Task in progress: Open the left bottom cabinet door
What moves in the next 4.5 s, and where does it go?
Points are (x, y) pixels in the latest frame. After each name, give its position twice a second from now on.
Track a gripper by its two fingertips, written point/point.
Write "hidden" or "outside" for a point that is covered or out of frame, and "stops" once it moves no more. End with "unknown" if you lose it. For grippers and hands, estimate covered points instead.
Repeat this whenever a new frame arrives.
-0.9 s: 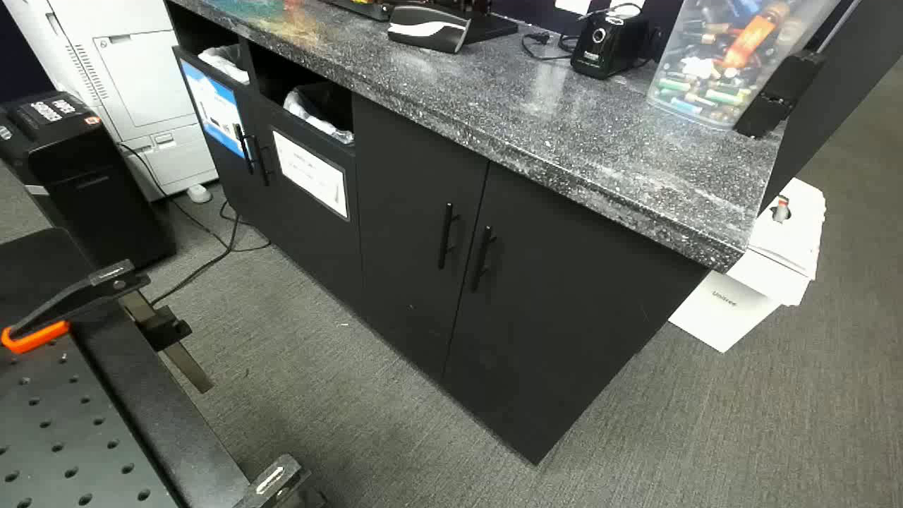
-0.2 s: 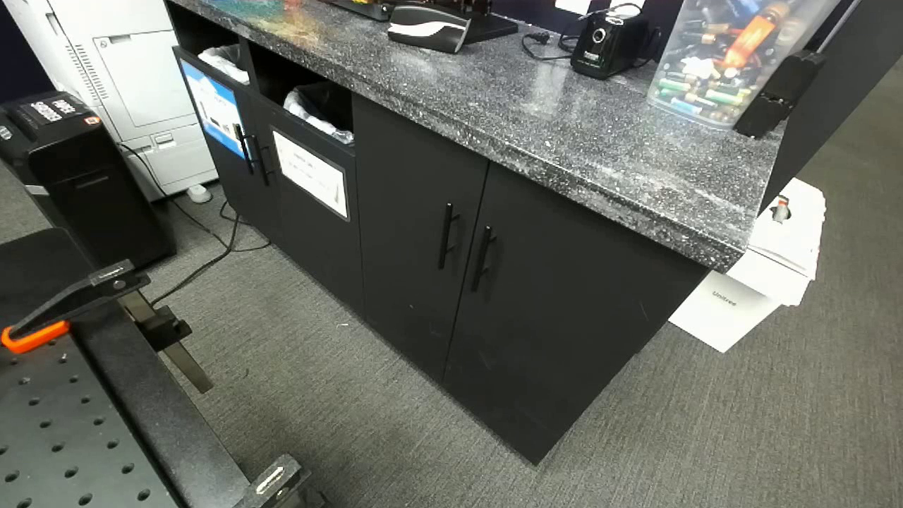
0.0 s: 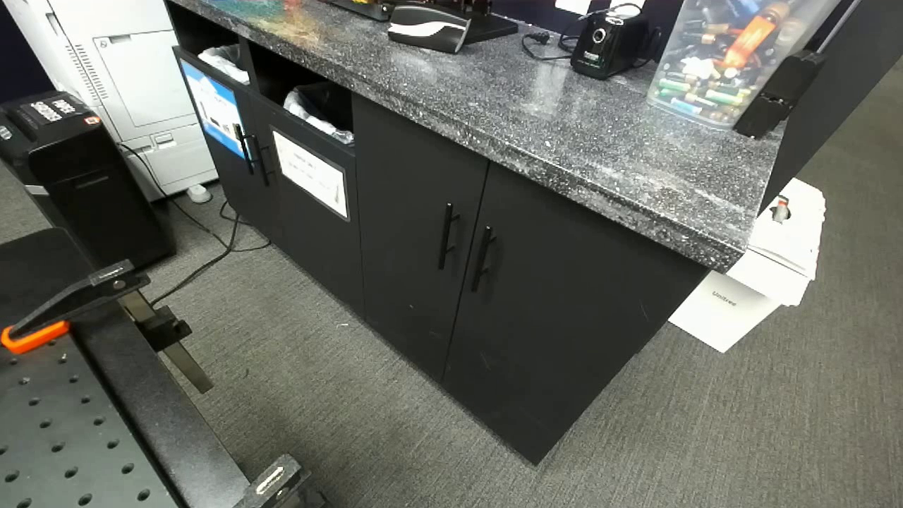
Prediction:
gripper: outside (324, 66)/(291, 40) (377, 177)/(344, 145) (403, 248)/(377, 220) (416, 262)/(395, 233) (444, 248)/(424, 220) (453, 251)/(438, 229) (454, 245)/(449, 239) (430, 253)/(426, 248) (353, 240)/(348, 235)

